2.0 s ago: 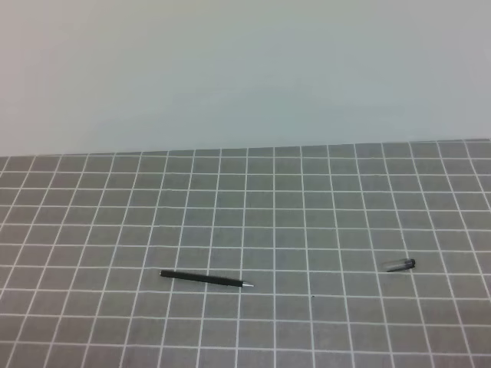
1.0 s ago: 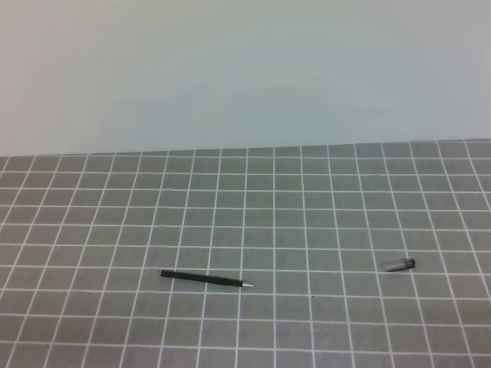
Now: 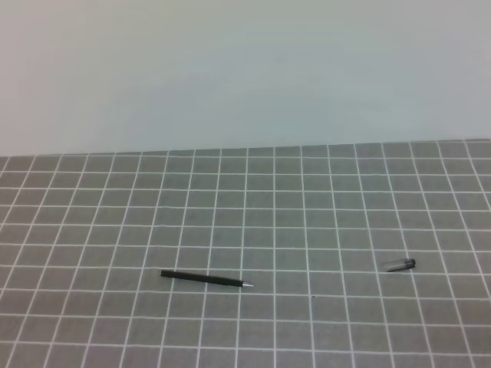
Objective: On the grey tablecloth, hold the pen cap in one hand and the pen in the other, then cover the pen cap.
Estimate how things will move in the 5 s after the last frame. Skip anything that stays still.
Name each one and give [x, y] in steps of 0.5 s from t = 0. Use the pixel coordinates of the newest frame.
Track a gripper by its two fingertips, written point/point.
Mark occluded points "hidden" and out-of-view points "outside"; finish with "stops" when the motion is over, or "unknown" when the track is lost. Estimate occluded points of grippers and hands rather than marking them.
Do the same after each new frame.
right gripper: outside outside outside outside outside [463, 226]/[488, 257] [438, 241]/[465, 268] [415, 259]/[442, 279] [410, 267]/[435, 284] [408, 267]/[431, 287] [406, 266]/[426, 286]

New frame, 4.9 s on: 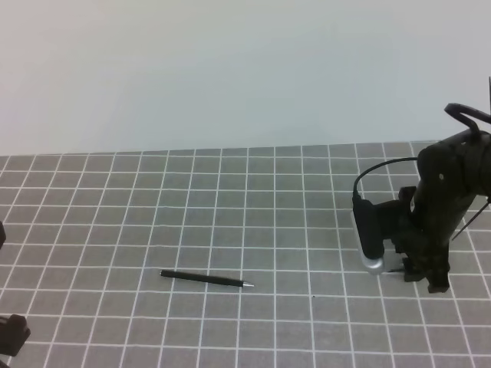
black pen: [206, 278] [206, 278] [206, 278] [206, 278] [206, 278] [206, 278] [206, 278] [206, 278] [206, 278] [207, 282] [206, 296]
clear and black pen cap: [400, 265] [400, 268] [399, 268] [397, 241] [389, 204] [383, 192] [383, 193] [393, 190] stops
left gripper: [26, 328]/[2, 365] [26, 328]/[2, 365] [26, 328]/[2, 365] [26, 328]/[2, 365] [41, 298]/[20, 351] [119, 287]/[87, 327] [165, 277]/[140, 286] [158, 277]/[140, 282] [169, 278]/[154, 289] [182, 282]/[169, 297] [187, 287]/[173, 302]
right gripper: [407, 266]/[428, 287] [405, 268]/[418, 281] [404, 268]/[412, 276] [402, 241]/[408, 249] [396, 206]/[403, 214] [391, 196]/[398, 204] [390, 196]/[398, 205] [400, 194]/[408, 203] stops

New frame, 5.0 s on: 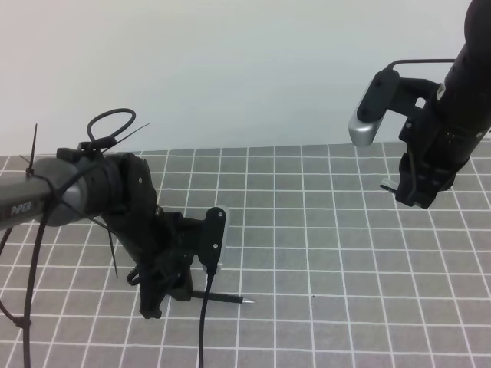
black pen: [206, 296] [200, 294] [198, 294] [198, 294] [198, 294] [198, 273] [210, 231] [230, 195] [238, 175] [231, 159] [249, 159]
clear and black pen cap: [394, 189] [389, 190] [386, 190] [386, 190] [386, 190] [388, 187] [391, 131] [382, 79] [357, 55] [365, 72] [414, 107]
left gripper: [187, 287]/[173, 302] [178, 289]/[166, 302] [168, 288]/[157, 302] [165, 287]/[155, 301] [166, 289]/[161, 297] [166, 270]/[161, 278] [176, 236]/[171, 245] [195, 211]/[189, 222] [206, 196]/[199, 207] [198, 184]/[192, 195] [211, 168]/[205, 179]
right gripper: [400, 192]/[408, 202] [395, 194]/[403, 204] [392, 195]/[400, 205] [391, 195]/[400, 205] [391, 195]/[400, 205] [394, 192]/[402, 201] [397, 136]/[407, 146] [388, 82]/[398, 92] [362, 57]/[370, 68] [371, 77]/[381, 88] [419, 112]/[429, 122]

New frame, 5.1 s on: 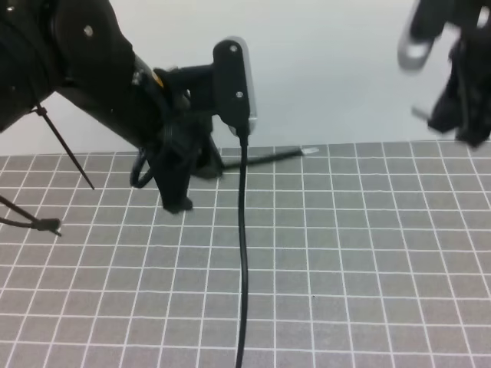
black pen: [256, 161] [251, 159] [260, 189] [267, 182] [274, 176] [283, 175] [288, 178] [291, 185] [264, 165] [258, 165] [276, 179]
clear and black pen cap: [427, 115] [401, 192] [393, 193] [380, 207] [367, 222] [377, 217] [392, 187] [409, 140] hidden hidden hidden
left gripper: [217, 164]/[210, 175] [213, 156]/[206, 166] [227, 179]/[219, 189] [234, 174]/[227, 184] [242, 168]/[235, 179] [249, 167]/[242, 178] [252, 170]/[245, 181] [254, 176]/[246, 187] [229, 160]/[223, 170] [225, 161]/[218, 171] [244, 178]/[238, 188]
right gripper: [433, 120]/[443, 130] [407, 197]/[417, 208] [399, 199]/[409, 210] [386, 212]/[396, 223] [374, 226]/[383, 236] [383, 221]/[393, 231] [397, 191]/[406, 200] [413, 143]/[423, 152] [412, 116]/[419, 126] [436, 143]/[438, 154] [436, 159]/[437, 170]

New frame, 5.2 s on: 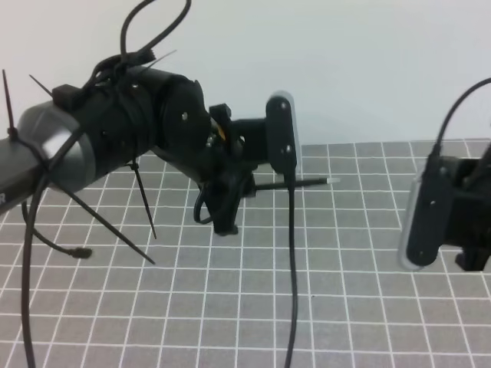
black pen: [284, 185] [295, 185] [314, 193] [326, 195] [328, 191] [315, 183] [312, 184] [317, 189] [314, 188] [298, 175] [310, 176]
clear and black pen cap: hidden [411, 173] [412, 174] [412, 176] [409, 177] [408, 172] [405, 172] [400, 171] [394, 159] stops
left gripper: [252, 185]/[246, 195] [262, 189]/[257, 199] [279, 198]/[275, 208] [290, 200]/[285, 210] [292, 197]/[287, 207] [280, 187]/[275, 197] [278, 187]/[273, 197] [282, 193]/[277, 203] [280, 191]/[275, 200] [266, 180]/[261, 190] [276, 181]/[271, 191]
right gripper: [436, 166]/[437, 176] [422, 161]/[423, 175] [421, 163]/[421, 177] [418, 167]/[419, 181] [414, 168]/[415, 182] [413, 165]/[414, 178] [409, 166]/[411, 178] [404, 166]/[405, 178] [399, 153]/[400, 164] stops

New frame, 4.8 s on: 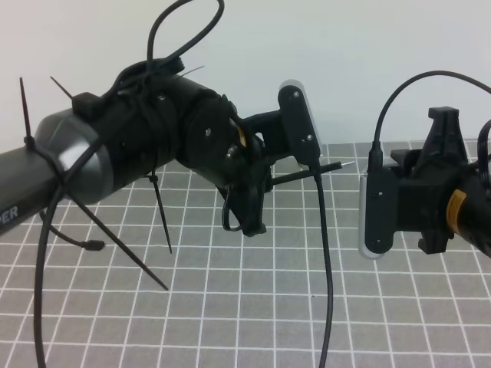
black pen: [303, 174] [321, 179] [320, 174] [315, 169] [305, 163] [315, 169] [324, 178] [308, 190] [289, 201] [297, 211] [316, 234]
clear and black pen cap: [392, 160] [397, 158] [400, 156] [399, 157] [393, 160] [394, 159] [392, 160] [443, 136] hidden [429, 214] [407, 215]
left gripper: [270, 179]/[265, 189] [285, 182]/[280, 192] [285, 178]/[280, 189] [281, 174]/[276, 184] [273, 169]/[268, 179] [281, 176]/[275, 186] [289, 184]/[284, 195] [274, 193]/[269, 203] [255, 199]/[249, 209] [262, 205]/[255, 216] [280, 222]/[272, 233]
right gripper: [396, 154]/[397, 166] [401, 152]/[403, 163] [405, 150]/[407, 162] [405, 150]/[406, 162] [397, 154]/[399, 166] [398, 153]/[400, 164] [396, 154]/[397, 166] [462, 149]/[466, 160] [467, 194]/[477, 204] [435, 219]/[445, 230] [414, 219]/[423, 229]

